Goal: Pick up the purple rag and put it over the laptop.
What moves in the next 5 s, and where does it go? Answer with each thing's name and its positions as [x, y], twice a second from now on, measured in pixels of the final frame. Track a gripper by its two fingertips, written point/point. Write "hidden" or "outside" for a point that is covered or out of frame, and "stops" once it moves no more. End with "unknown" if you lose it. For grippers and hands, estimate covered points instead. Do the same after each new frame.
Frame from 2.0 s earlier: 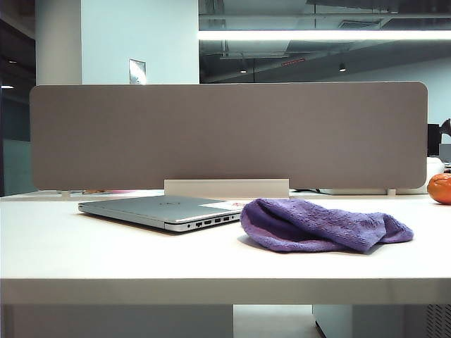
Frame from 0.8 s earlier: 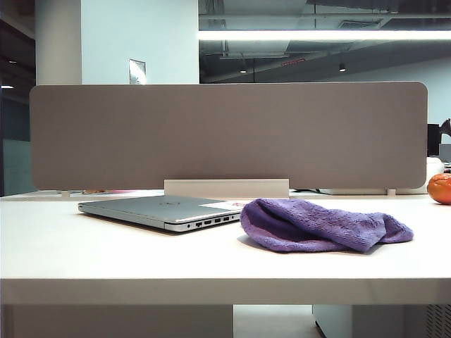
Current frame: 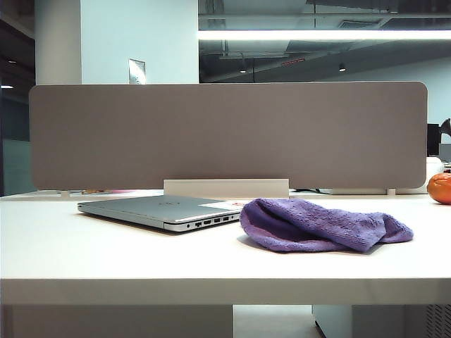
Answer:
purple rag: [321, 227] [321, 227] [321, 227] [321, 227] [321, 227] [321, 227] [321, 227] [322, 227] [324, 223] [290, 174] [215, 171]
robot's left gripper: outside [32, 20]/[34, 19] [161, 71]/[163, 70] [243, 118]/[244, 117] [253, 144]/[255, 144] [274, 159]/[276, 159] [269, 189]/[291, 186] [257, 222]/[308, 219] [287, 217]/[292, 216] [274, 138]/[276, 137] [196, 145]/[198, 145]

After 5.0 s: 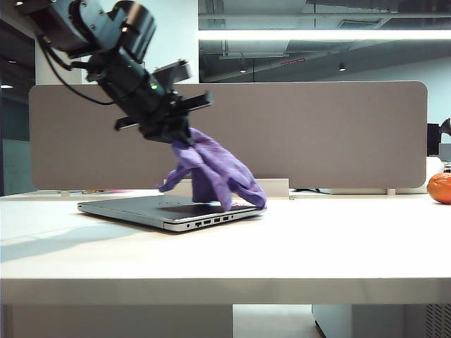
purple rag: [212, 171] [175, 185] [175, 189] stops
robot's left gripper: [194, 145]/[196, 145] [158, 172]/[159, 172] [131, 199]/[172, 198] [120, 139]/[156, 136] [109, 118]/[111, 118] [64, 85]/[65, 85] [13, 79]/[15, 79] outside outside outside outside

